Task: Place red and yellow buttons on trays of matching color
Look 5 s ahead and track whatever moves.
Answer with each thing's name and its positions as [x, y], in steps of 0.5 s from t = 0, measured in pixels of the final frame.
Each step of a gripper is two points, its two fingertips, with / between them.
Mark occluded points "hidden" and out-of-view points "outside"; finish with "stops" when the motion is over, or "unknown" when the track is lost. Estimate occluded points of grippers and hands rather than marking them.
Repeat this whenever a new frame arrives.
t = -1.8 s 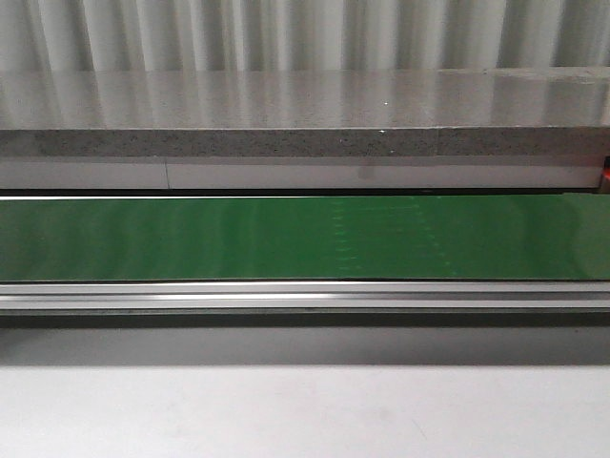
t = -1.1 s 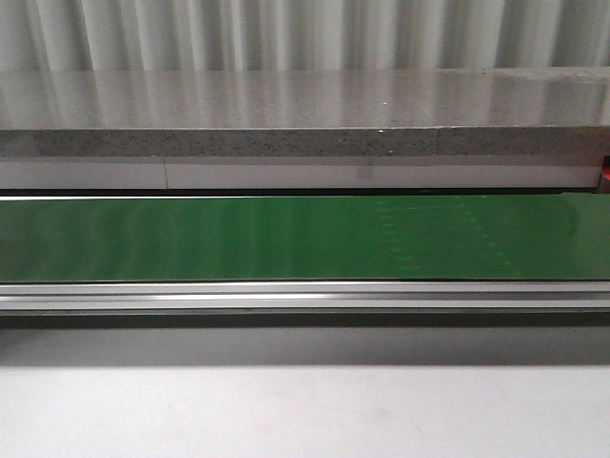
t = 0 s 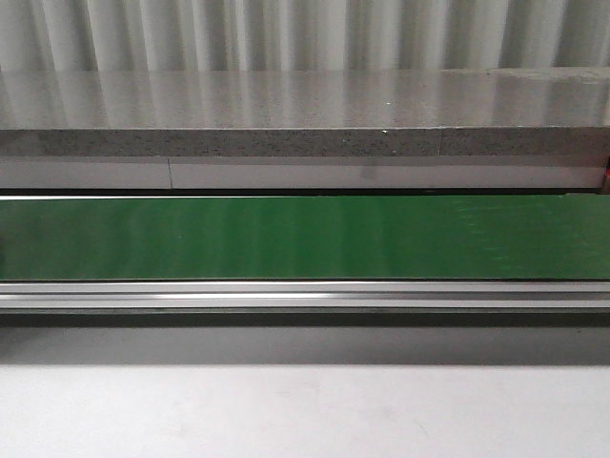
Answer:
red mushroom push button: hidden [0, 205] [35, 204] [70, 203] [108, 202] [148, 202] [187, 201] [227, 201] [268, 201] [309, 201] [350, 200]

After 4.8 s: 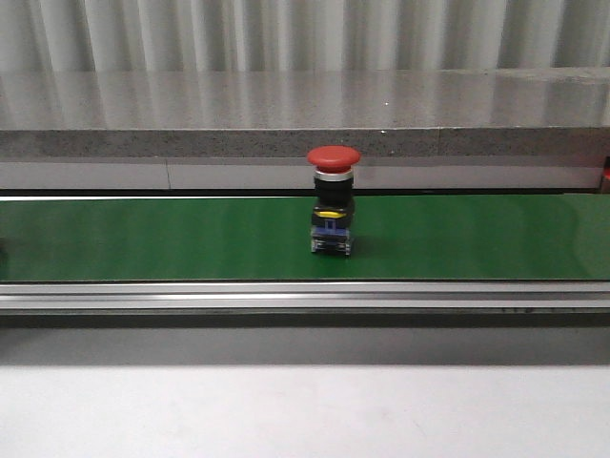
red mushroom push button: [333, 200] [376, 200] [419, 199] [461, 199] [502, 198] [544, 198] [571, 180] hidden hidden hidden hidden
yellow mushroom push button: hidden [11, 205] [41, 205] [81, 204] [121, 204] [162, 203] [204, 203] [245, 203] [286, 203] [328, 202] [368, 202]
black gripper: outside outside outside outside outside [516, 160]/[600, 169] [542, 165]/[607, 169] outside outside outside outside

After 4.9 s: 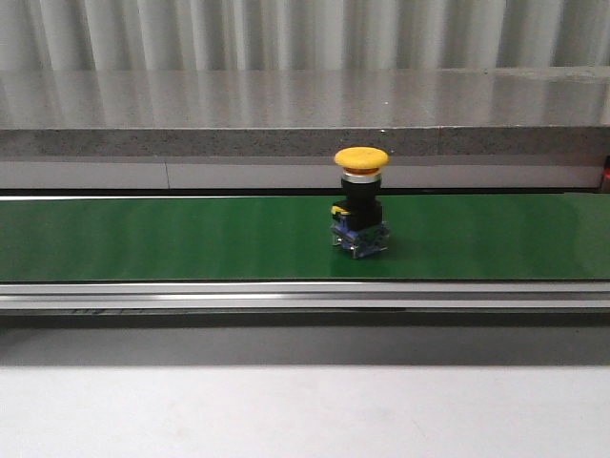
yellow mushroom push button: [360, 202] [401, 202] [441, 201] [485, 201] [528, 200] [569, 200] [602, 200] [608, 199] hidden hidden hidden
black gripper: outside outside outside outside outside outside [583, 147]/[608, 160] [597, 202]/[608, 208] outside outside outside

